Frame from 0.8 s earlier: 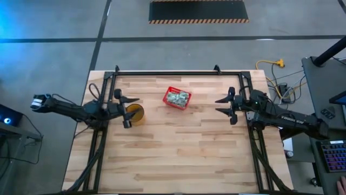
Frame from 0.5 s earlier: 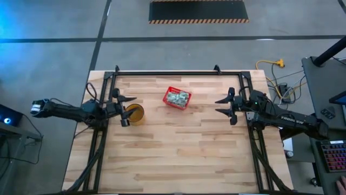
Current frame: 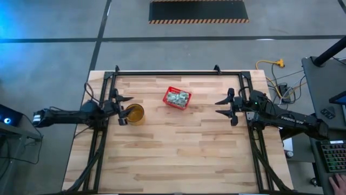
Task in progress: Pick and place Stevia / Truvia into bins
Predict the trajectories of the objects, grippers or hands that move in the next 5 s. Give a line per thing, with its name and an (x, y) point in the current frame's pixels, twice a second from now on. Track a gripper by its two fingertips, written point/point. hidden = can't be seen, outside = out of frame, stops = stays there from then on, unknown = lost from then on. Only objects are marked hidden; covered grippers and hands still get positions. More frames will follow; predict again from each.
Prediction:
robot's left gripper: (136, 99)/(138, 106) (135, 103)/(136, 110) (138, 111)/(138, 118) (140, 114)/(139, 121) (140, 114)/(140, 121) (140, 114)/(140, 121) (140, 114)/(140, 121) (140, 114)/(140, 121) (140, 114)/(140, 121) (139, 110)/(139, 117) (138, 110)/(138, 117)
robot's right gripper: (215, 110)/(215, 104) (215, 111)/(215, 105) (216, 111)/(215, 105) (217, 120)/(215, 114) (216, 122)/(214, 115) (217, 120)/(217, 114) (221, 122)/(220, 116) (219, 119)/(219, 113) stops

